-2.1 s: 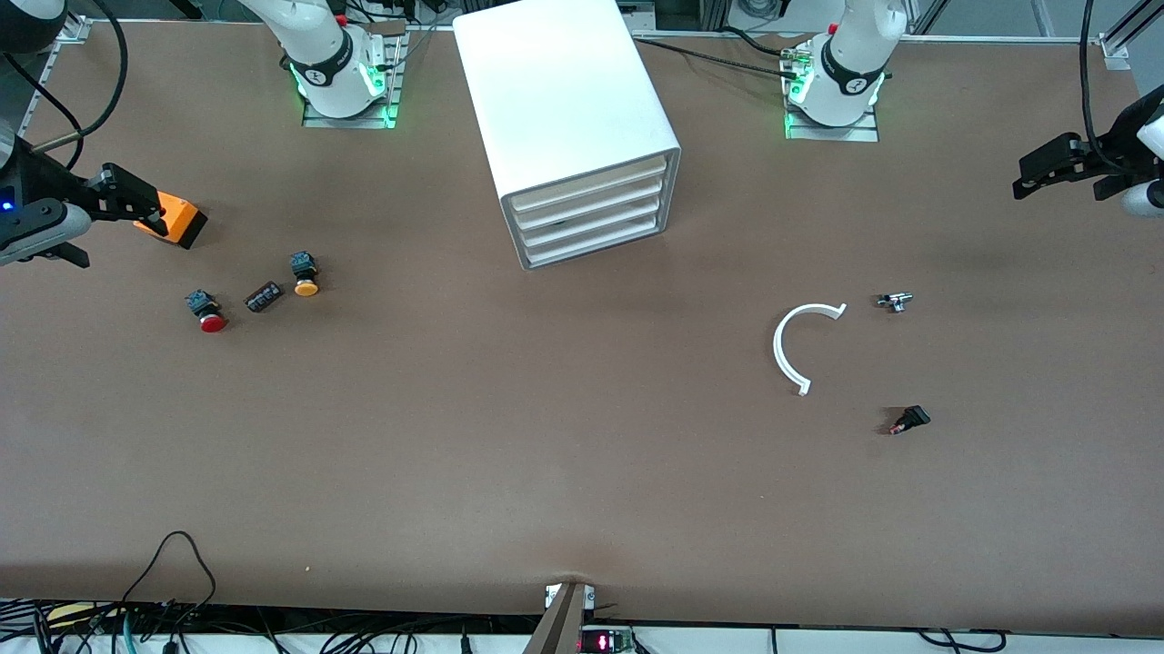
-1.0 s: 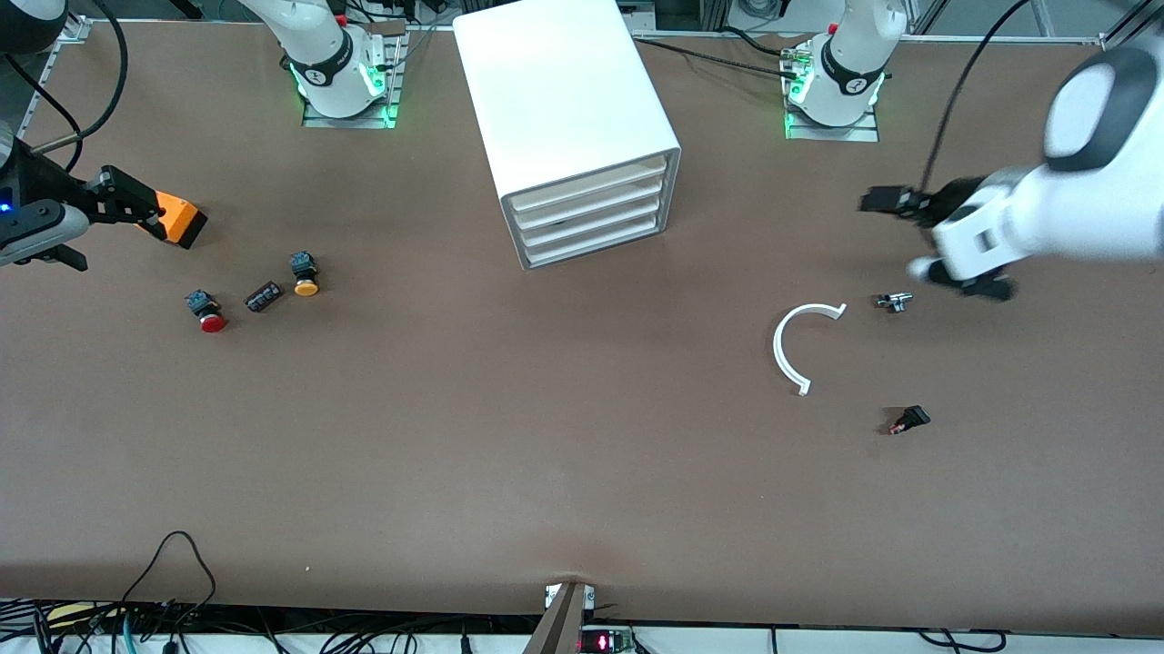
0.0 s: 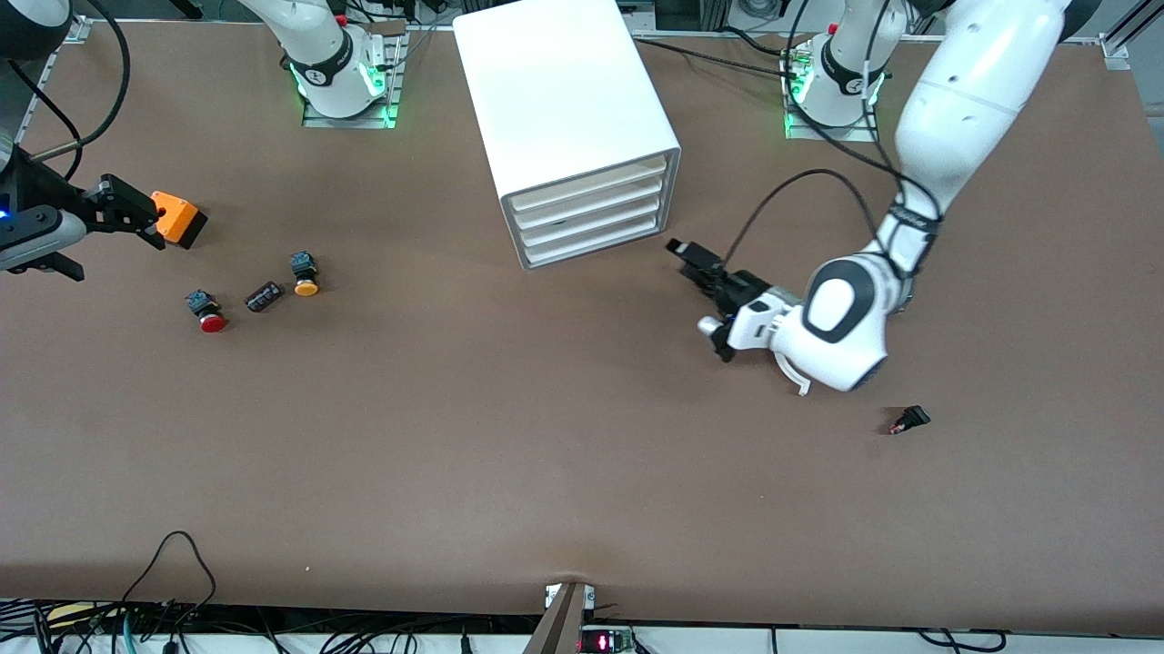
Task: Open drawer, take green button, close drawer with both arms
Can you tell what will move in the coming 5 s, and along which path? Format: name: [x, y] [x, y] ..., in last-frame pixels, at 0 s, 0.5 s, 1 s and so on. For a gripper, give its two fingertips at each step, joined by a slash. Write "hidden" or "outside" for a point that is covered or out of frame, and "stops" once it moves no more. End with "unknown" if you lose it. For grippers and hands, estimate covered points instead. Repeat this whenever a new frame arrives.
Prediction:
white drawer: [575, 176] [575, 176] [575, 176] [575, 176] [575, 176] [581, 193] [589, 213] [597, 232] [609, 238] stops
green button: hidden hidden hidden hidden hidden [558, 223] [568, 239] [580, 258] [598, 263] stops
robot's left gripper: [669, 243]/[681, 266] [614, 234]/[621, 253] [599, 228]/[601, 242] [579, 209]/[581, 221] [579, 216]/[579, 218] [581, 232]/[582, 234] [593, 267]/[593, 269] [602, 282]/[604, 289] [668, 275]/[693, 296] [775, 276]/[812, 304] [884, 272]/[939, 300]
robot's right gripper: [84, 273]/[158, 245] [84, 275]/[158, 247] [84, 275]/[158, 247] [88, 278]/[162, 250] [88, 280]/[161, 253] [124, 280]/[189, 252] [166, 290]/[228, 257] [267, 325]/[322, 293] [396, 325]/[453, 300] [449, 308]/[505, 287] [549, 275]/[600, 256]

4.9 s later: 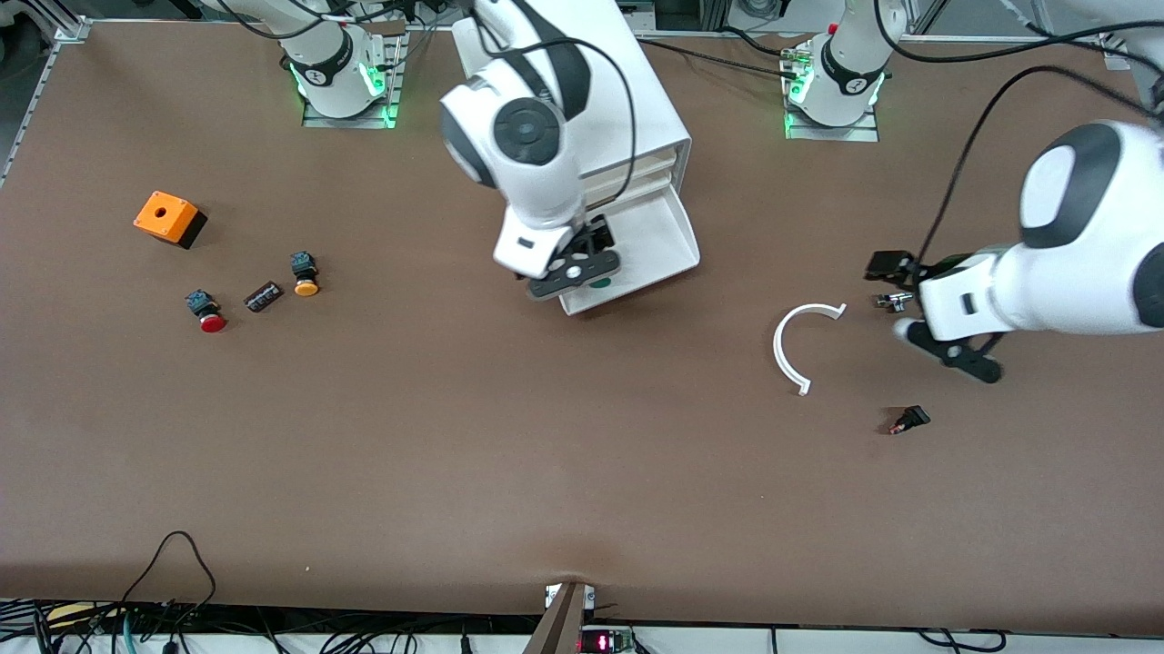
green button: [598, 263] hidden hidden hidden hidden hidden hidden hidden [287, 378] [278, 386] [269, 395]
robot's left gripper: [871, 273]/[924, 302] [957, 269]/[1021, 287] [950, 270]/[1018, 272] [941, 227]/[1009, 228] [953, 226]/[1020, 225] [947, 225]/[1013, 225] [842, 229]/[901, 241] [698, 279]/[751, 272] [667, 321]/[712, 300] [637, 310]/[676, 283] [608, 282]/[648, 257]
robot's right gripper: [540, 277]/[593, 259] [573, 269]/[613, 256] [578, 269]/[606, 261] [584, 269]/[605, 264] [586, 271]/[603, 267] [569, 268]/[587, 264] [480, 300]/[500, 293] [324, 337]/[343, 326] [277, 387]/[293, 375] [252, 404]/[267, 393] [253, 404]/[273, 391]

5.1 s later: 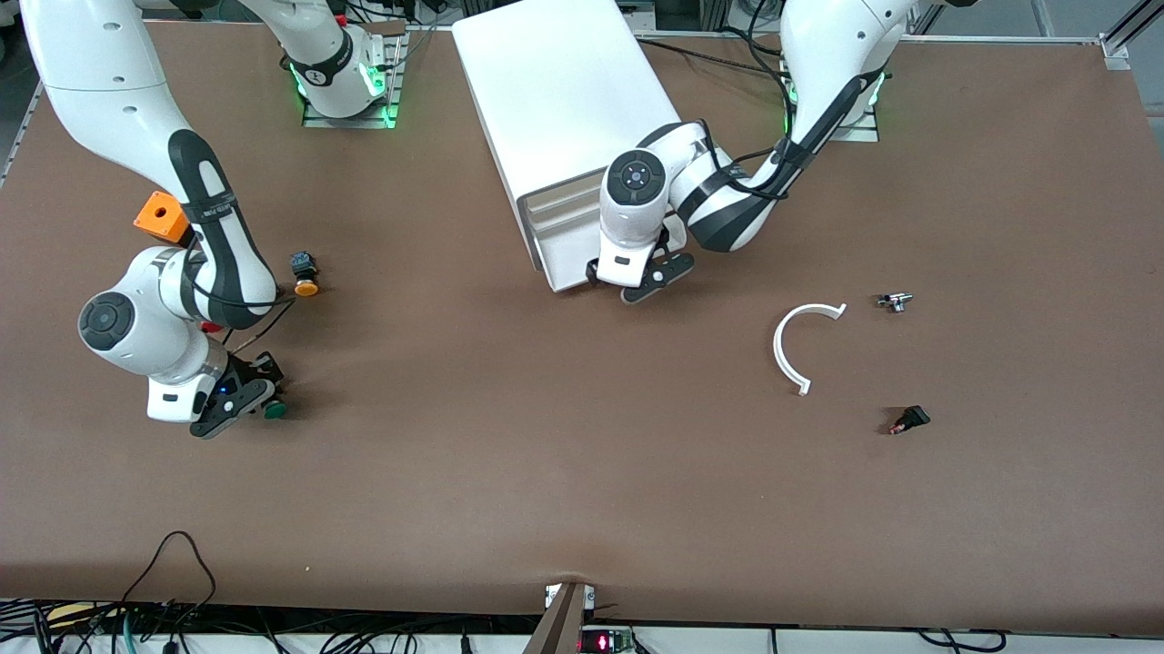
white drawer: [600, 216] [599, 214] [598, 213] [598, 213] [593, 201] [585, 183] stops
robot's left gripper: [604, 278]/[645, 254] [584, 254]/[625, 232] [606, 276]/[648, 254] [615, 293]/[658, 272] [594, 274]/[635, 253] [575, 247]/[617, 228] [584, 260]/[626, 241] [644, 317]/[690, 298] [747, 321]/[801, 310] [868, 280]/[932, 276] [960, 253]/[1027, 250]
robot's right gripper: [250, 407]/[274, 390] [194, 407]/[244, 373] [145, 331]/[204, 301] [109, 268]/[173, 240] [126, 244]/[195, 222] [123, 242]/[195, 222] [125, 251]/[196, 231] [123, 255]/[195, 235] stops

